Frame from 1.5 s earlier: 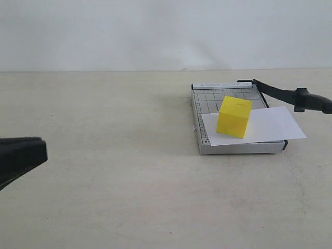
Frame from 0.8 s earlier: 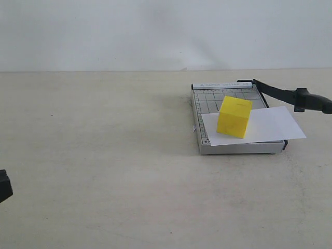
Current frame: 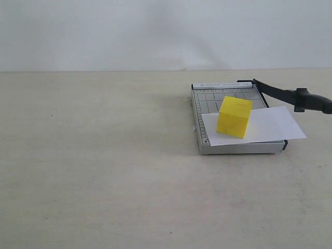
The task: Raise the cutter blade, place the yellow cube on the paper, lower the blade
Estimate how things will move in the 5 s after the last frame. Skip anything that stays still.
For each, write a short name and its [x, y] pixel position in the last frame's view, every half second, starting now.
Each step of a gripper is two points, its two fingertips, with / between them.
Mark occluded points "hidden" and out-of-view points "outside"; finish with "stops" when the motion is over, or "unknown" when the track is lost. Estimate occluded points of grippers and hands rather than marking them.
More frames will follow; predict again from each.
robot's right gripper: outside outside outside outside outside outside outside [331, 79]/outside [319, 107]/outside [310, 111]/outside [313, 109]/[326, 107]

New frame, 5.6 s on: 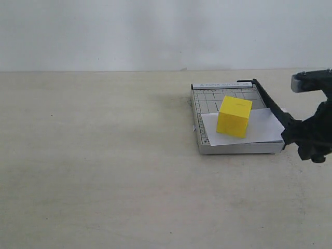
black cutter blade arm with handle: [292, 126] [290, 135] stops
white paper end strip: [288, 125] [294, 134] stops
robot's right gripper: [302, 155]/[315, 153] [300, 173]/[312, 173] [298, 182]/[314, 181] [285, 190]/[321, 187] [309, 91]/[331, 88] outside outside outside outside stops

